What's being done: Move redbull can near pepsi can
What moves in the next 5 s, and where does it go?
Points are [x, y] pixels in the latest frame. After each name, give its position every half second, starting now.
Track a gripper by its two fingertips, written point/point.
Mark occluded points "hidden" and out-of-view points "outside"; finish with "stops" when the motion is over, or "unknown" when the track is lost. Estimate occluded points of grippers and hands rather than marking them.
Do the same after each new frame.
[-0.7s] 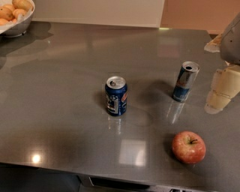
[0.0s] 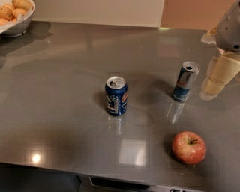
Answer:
slim blue and silver Red Bull can: [186, 82] [186, 82] [186, 82] [186, 82] [186, 82] [186, 82] [181, 83] [170, 85] [157, 91] [146, 96] [140, 98]
robot gripper with beige fingers: [205, 96]/[204, 40] [203, 92]/[204, 42] [201, 88]/[203, 45] [198, 86]/[202, 48] [194, 91]/[197, 54] [187, 86]/[192, 64] [180, 84]/[185, 67] [171, 85]/[174, 68] [158, 92]/[160, 73] [148, 98]/[149, 78] [142, 100]/[142, 80]

